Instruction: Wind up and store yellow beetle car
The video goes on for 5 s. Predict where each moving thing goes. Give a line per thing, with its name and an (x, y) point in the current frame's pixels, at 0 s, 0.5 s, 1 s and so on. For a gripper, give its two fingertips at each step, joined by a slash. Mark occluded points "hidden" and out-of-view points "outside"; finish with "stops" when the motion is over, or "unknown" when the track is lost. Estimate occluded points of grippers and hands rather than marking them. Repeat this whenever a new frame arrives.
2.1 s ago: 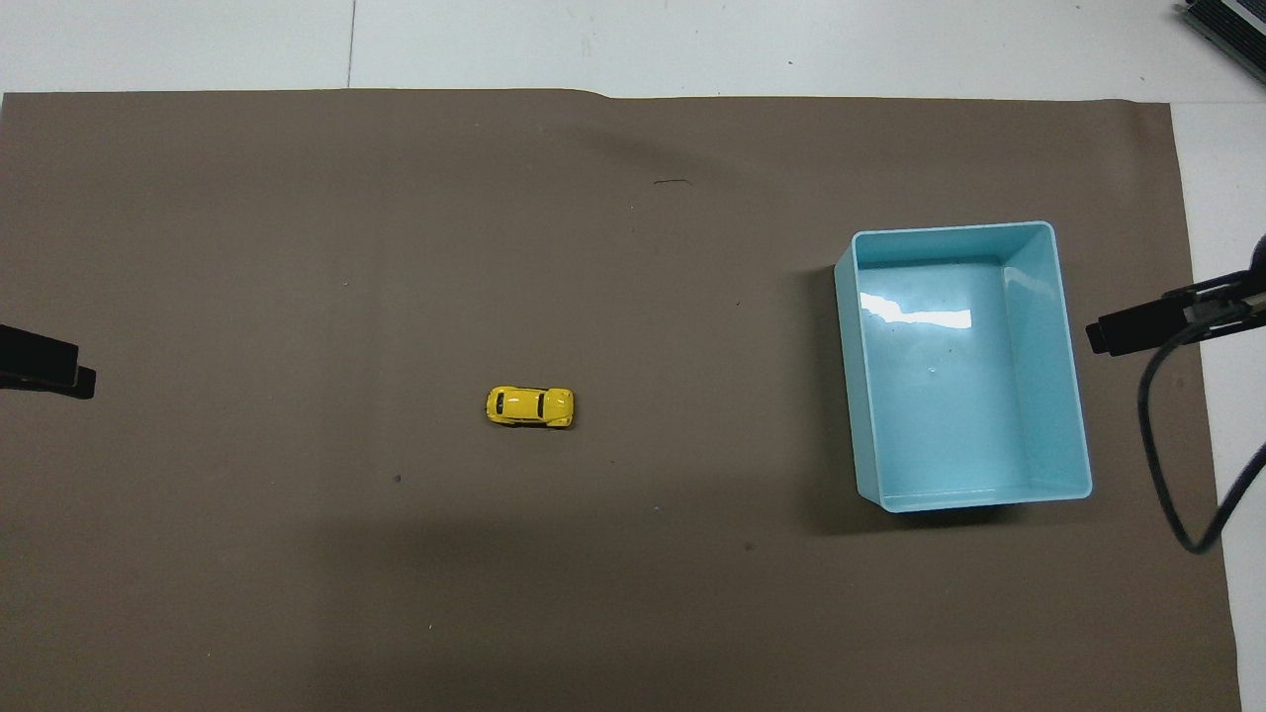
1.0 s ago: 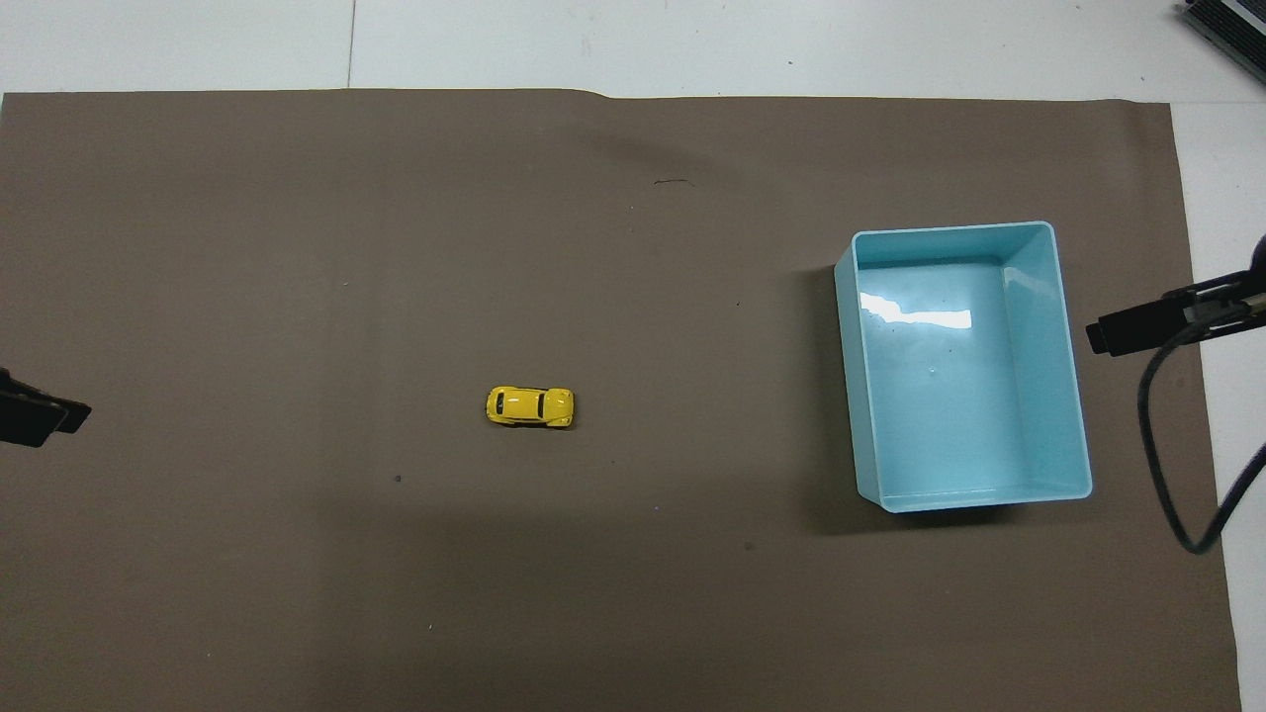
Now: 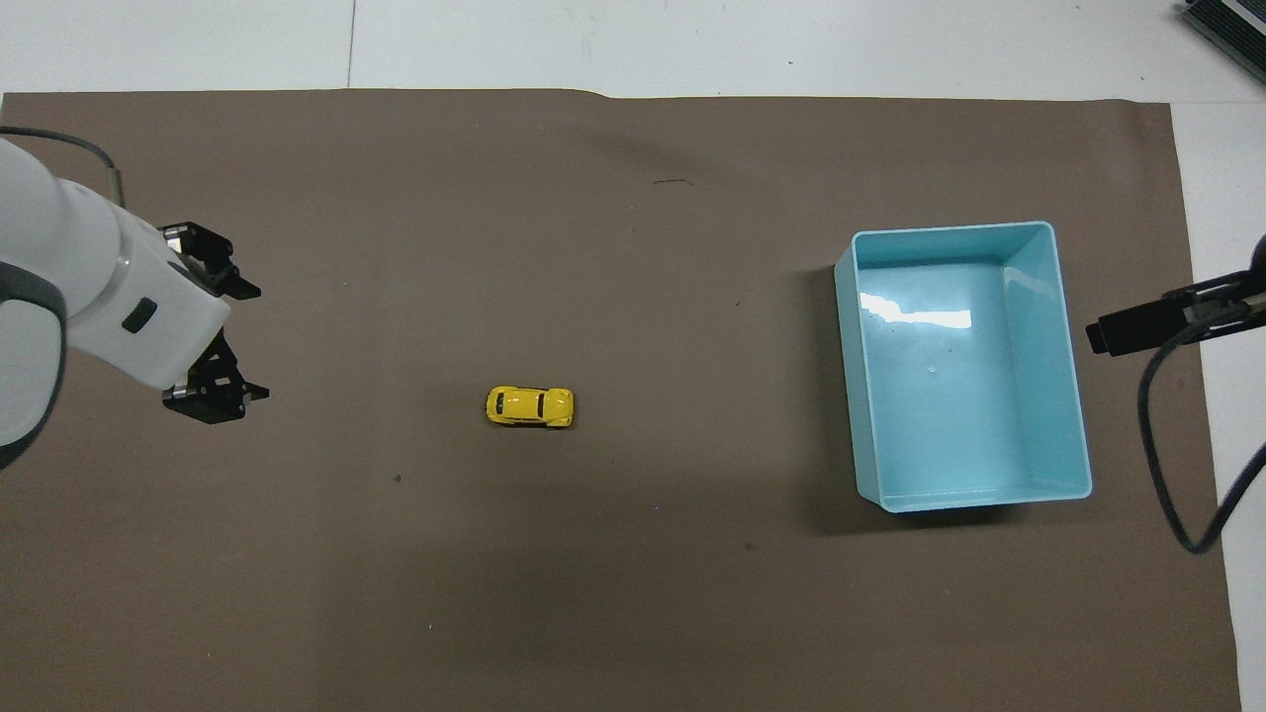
yellow beetle toy car: (530, 405) (530, 405) (530, 405) (530, 405) (530, 405) (532, 407) (517, 406) (469, 402) (412, 398) (435, 397) (546, 398)
robot's left gripper: (256, 389)/(248, 297) (380, 397)/(381, 314) (490, 416)/(491, 343) (524, 431)/(523, 360) (532, 434)/(529, 367) (544, 423)/(543, 392) (532, 421)/(530, 389) (482, 416)/(479, 384) (421, 411)/(421, 379) (377, 429)/(377, 375) (335, 366)/(311, 293)

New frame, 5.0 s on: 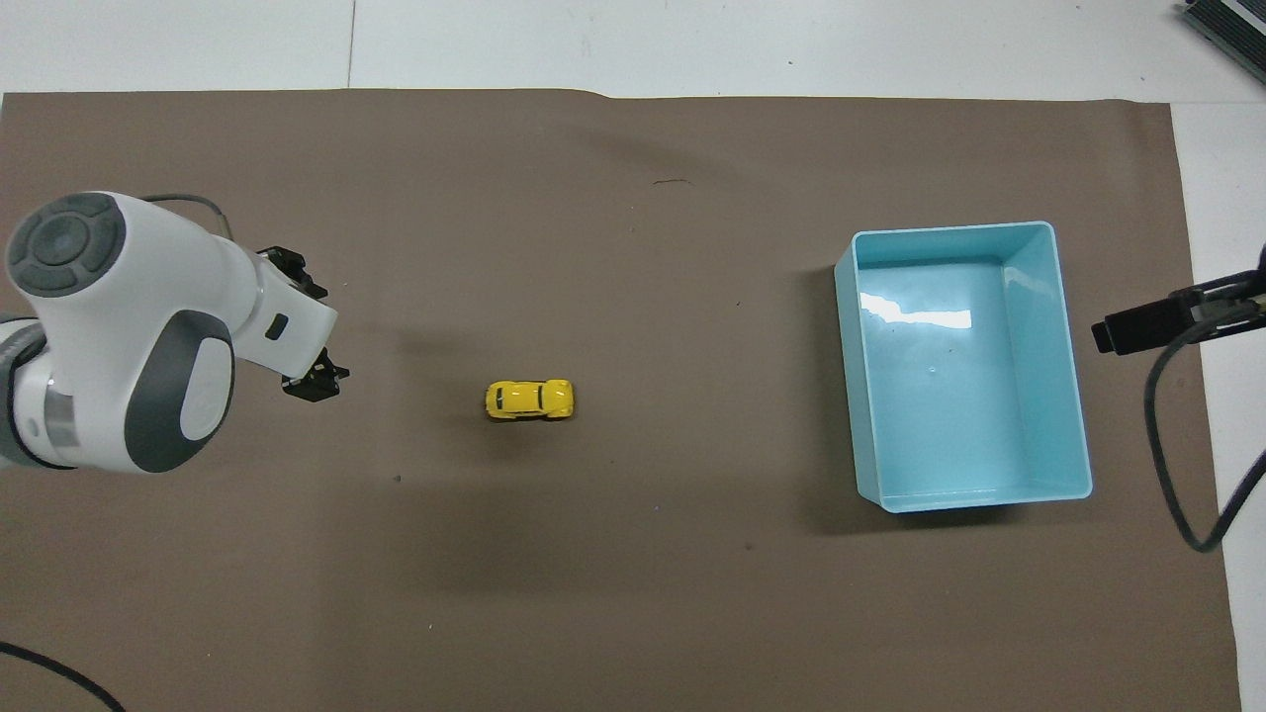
yellow beetle toy car: (530, 400) (795, 382) stops
robot's left gripper: (338, 372)/(318, 298) (277, 290)/(207, 239) (210, 274)/(116, 251) (154, 316)/(48, 315) (140, 351)/(31, 350) (139, 363)/(29, 363) stops
robot's right gripper: (1215, 310)/(1106, 337) (1208, 310)/(1100, 338) (1162, 312)/(1058, 344) (1099, 317)/(1018, 385) (1016, 334)/(976, 430) (919, 354)/(905, 449) (874, 360)/(875, 445) (829, 346)/(834, 425) (818, 349)/(823, 423) (804, 342)/(809, 412) (795, 357)/(798, 395)

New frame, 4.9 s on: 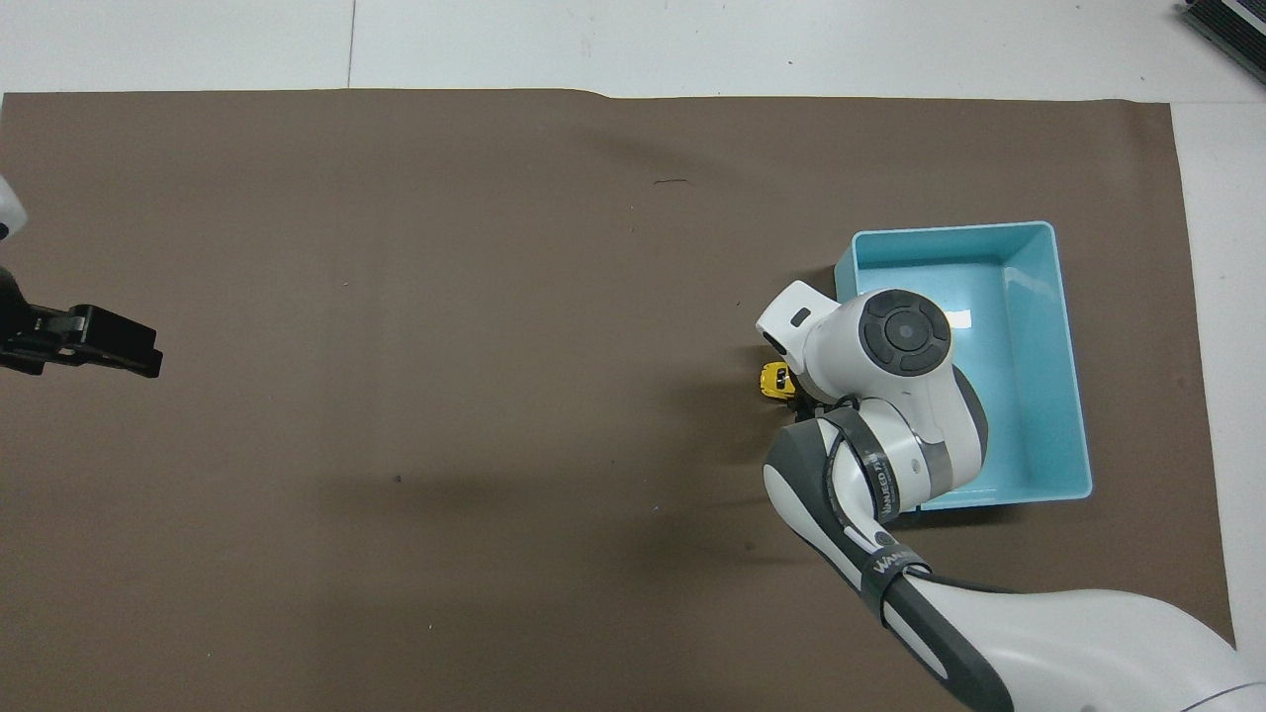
yellow beetle toy car: (803, 384) (799, 378) (780, 365) (808, 349) (872, 339) (940, 342) (944, 364) (931, 379) (925, 389) stops
robot's right gripper: (795, 353)/(798, 401) (790, 354)/(793, 390) (772, 342)/(773, 379) (796, 327)/(796, 367) (866, 314)/(868, 354) (929, 320)/(933, 359) (935, 344)/(937, 381) (922, 360)/(926, 396) (918, 367)/(922, 403) (924, 340)/(930, 409) (939, 282)/(928, 356)

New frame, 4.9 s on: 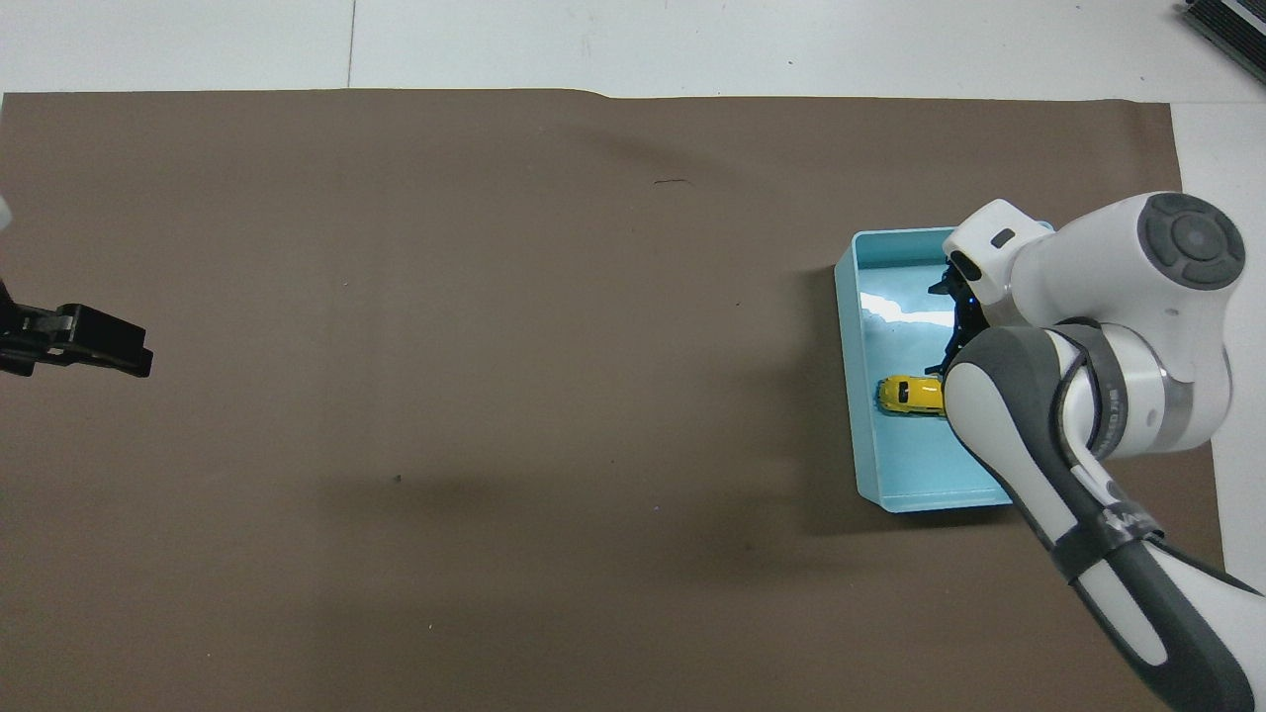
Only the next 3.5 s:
robot's right gripper: (938, 291)/(934, 366) (952, 244)/(929, 320) (1053, 222)/(996, 292) (1147, 273)/(1053, 309) (1188, 307)/(1075, 326) stops

